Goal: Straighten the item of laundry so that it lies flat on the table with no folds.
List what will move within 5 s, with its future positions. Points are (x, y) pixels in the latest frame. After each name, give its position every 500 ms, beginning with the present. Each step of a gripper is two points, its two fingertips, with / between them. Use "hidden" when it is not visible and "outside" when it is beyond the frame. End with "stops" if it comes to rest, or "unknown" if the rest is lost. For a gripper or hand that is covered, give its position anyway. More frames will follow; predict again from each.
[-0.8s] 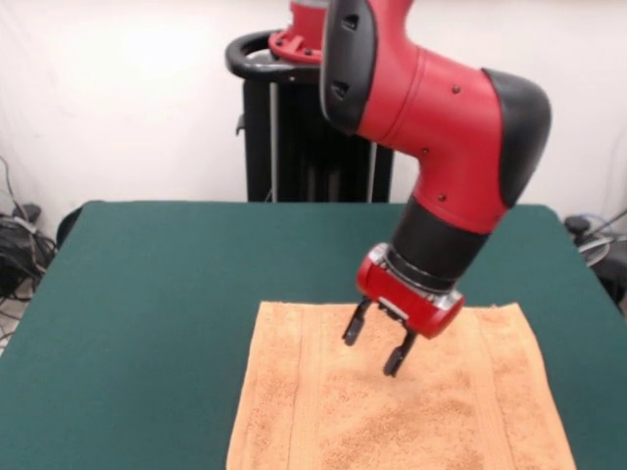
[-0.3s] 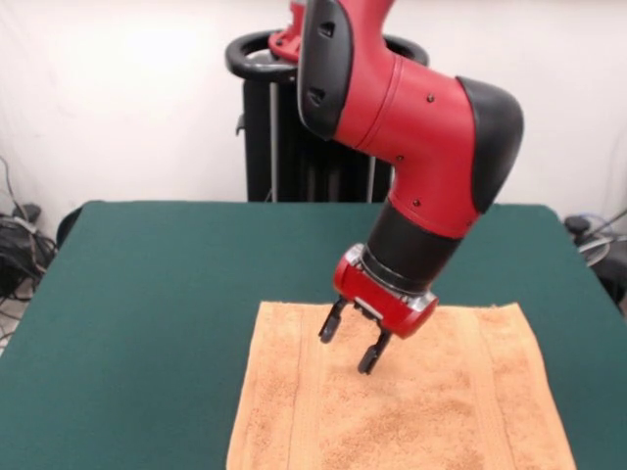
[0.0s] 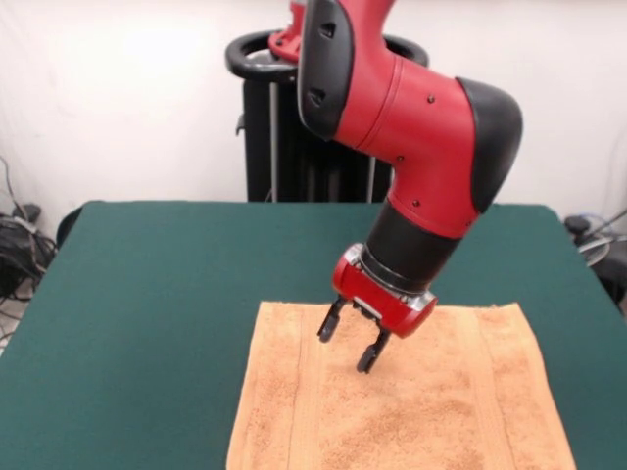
gripper: (356, 364)/(328, 342) (359, 364)/(331, 343) (356, 366)/(329, 346) (354, 367)/(327, 347) (338, 361)/(311, 342) (288, 332)/(262, 313) (275, 320)/(250, 302) (280, 321)/(255, 302) (280, 321)/(256, 303) (275, 321)/(250, 303) (237, 308)/(213, 291)

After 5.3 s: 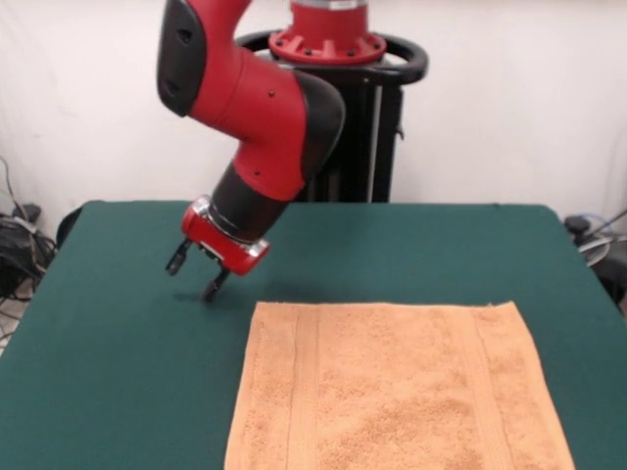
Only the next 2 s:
gripper: (202, 293)/(178, 276) (191, 289)/(167, 272) (198, 307)/(174, 292) (243, 332)/(216, 321) (282, 348)/(251, 339)

